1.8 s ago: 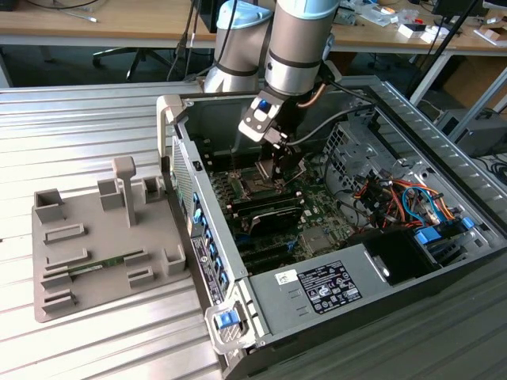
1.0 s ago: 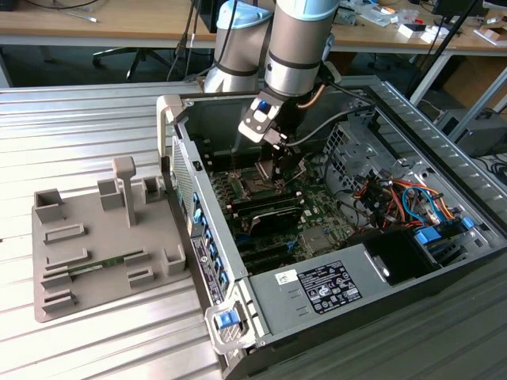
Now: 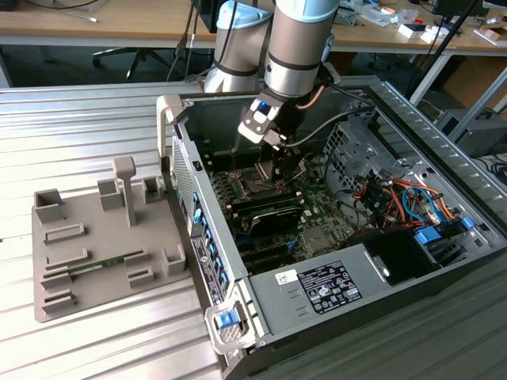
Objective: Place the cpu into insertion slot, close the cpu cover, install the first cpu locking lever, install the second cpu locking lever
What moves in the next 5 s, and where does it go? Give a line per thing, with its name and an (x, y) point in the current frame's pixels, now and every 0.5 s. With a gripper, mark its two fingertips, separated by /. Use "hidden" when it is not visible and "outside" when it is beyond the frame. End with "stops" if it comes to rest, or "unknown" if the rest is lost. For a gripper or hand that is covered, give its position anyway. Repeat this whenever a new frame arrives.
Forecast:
gripper: (276, 178)/(266, 162) (276, 178)/(265, 163) (276, 179)/(265, 163) (275, 179)/(265, 163) (275, 179)/(265, 164) (273, 180)/(263, 165) (271, 179)/(261, 164) (269, 181)/(259, 166) (267, 183)/(257, 168) (265, 184)/(255, 169) (264, 186)/(255, 171)

